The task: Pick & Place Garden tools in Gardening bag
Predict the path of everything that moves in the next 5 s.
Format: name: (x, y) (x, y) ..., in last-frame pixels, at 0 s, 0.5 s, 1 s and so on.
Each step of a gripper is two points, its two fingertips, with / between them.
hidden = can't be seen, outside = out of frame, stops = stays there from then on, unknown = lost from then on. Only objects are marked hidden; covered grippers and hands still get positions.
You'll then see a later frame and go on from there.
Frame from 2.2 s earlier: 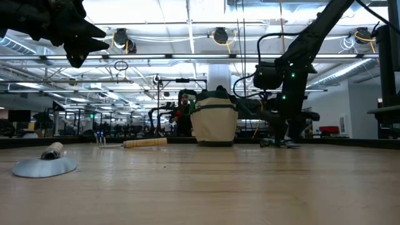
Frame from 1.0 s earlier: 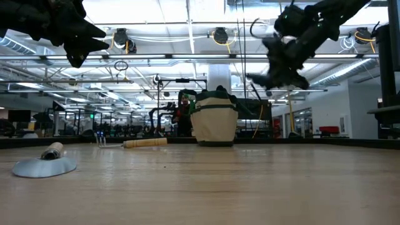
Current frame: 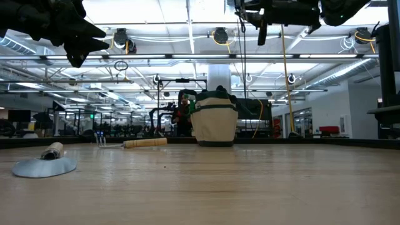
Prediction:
dark pruning shears: (241, 15) (237, 19) (225, 35) (214, 60) (213, 75) (213, 81) (213, 86) (212, 90) (212, 92) hidden hidden
robot's right gripper: (236, 8)/(236, 11) (241, 16)/(242, 18) (231, 31)/(232, 33) (216, 53)/(218, 54) (215, 69)/(217, 70) (215, 76)/(217, 76) (215, 77)/(217, 77) (214, 77)/(218, 78) (212, 76)/(216, 77) (211, 75)/(217, 77) (210, 47)/(213, 49)

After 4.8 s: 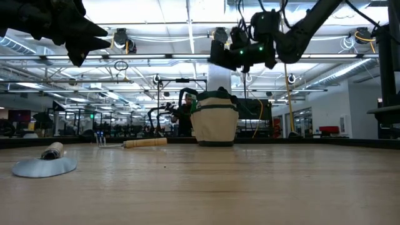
robot's left gripper: (111, 46)/(107, 35) (111, 46)/(107, 35) (110, 46)/(108, 35) (116, 30)/(113, 18) (127, 47)/(127, 37) (136, 73)/(139, 68) (142, 92)/(144, 91) (144, 100)/(147, 99) (143, 100)/(148, 99) (145, 99)/(147, 100) (149, 97)/(150, 98)
robot's right gripper: (209, 60)/(214, 62) (215, 39)/(216, 39) (251, 32)/(251, 32) (281, 28)/(281, 29) (284, 34)/(284, 34) stops

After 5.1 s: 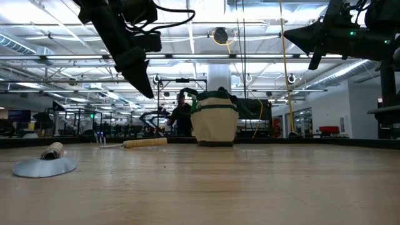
wooden-handled hand rake: (132, 142) (132, 142) (132, 142) (132, 142) (129, 142) (143, 105) (164, 76) (185, 47) (202, 35) (214, 46) (216, 59)
robot's left gripper: (150, 97)/(152, 97) (151, 126)/(152, 132) (152, 142)/(154, 150) (156, 144)/(157, 148) (155, 145)/(156, 146) (170, 102)/(171, 100) (203, 27)/(203, 22) (203, 2)/outside (203, 16)/(206, 14) (224, 26)/(227, 24) (221, 45)/(224, 43)

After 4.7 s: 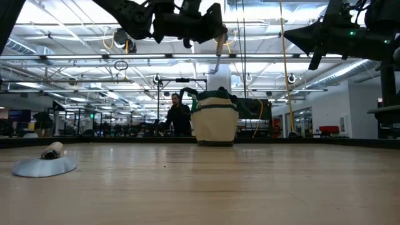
wooden-handled hand rake: (218, 51) (214, 65) (214, 74) (215, 87) (214, 89) (212, 93) (211, 100) (211, 103) stops
robot's left gripper: (224, 31)/(227, 29) (220, 49)/(223, 47) (218, 55)/(221, 53) (221, 72)/(224, 70) (221, 77)/(224, 76) (221, 78)/(225, 76) (217, 79)/(221, 78) (212, 78)/(220, 74) (210, 53)/(220, 49) (202, 44)/(209, 41) (170, 56)/(175, 50)

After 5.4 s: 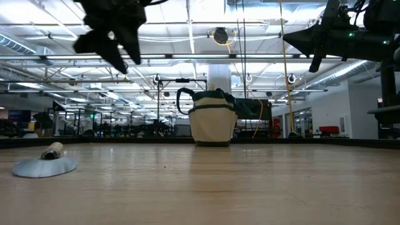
wooden-handled metal trowel: (47, 161) (47, 161) (47, 161) (47, 161) (31, 159) (14, 158) (73, 130) (155, 90) (192, 47) (204, 35) (203, 37)
robot's left gripper: (127, 73)/(138, 63) (70, 82)/(92, 77) (38, 123)/(67, 118) (36, 145)/(67, 139) (30, 167)/(63, 162) (43, 165)/(54, 164) (90, 145)/(98, 142) (160, 87)/(165, 82) (197, 32)/(199, 25) (202, 9)/(203, 3) (202, 13)/(204, 9)

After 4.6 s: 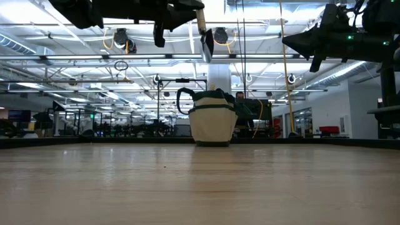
wooden-handled metal trowel: (205, 34) (202, 38) (198, 44) (202, 54) (209, 67) (206, 76) (204, 82) (209, 88) (211, 96) (212, 103) (212, 103)
robot's left gripper: (201, 11)/(202, 5) (202, 15)/(204, 12) (194, 25)/(197, 22) (203, 33)/(205, 31) (212, 44)/(215, 43) (212, 56)/(215, 55) (210, 60)/(213, 59) (214, 67)/(217, 66) (212, 69)/(217, 66) (208, 59)/(213, 57) (205, 40)/(209, 37)

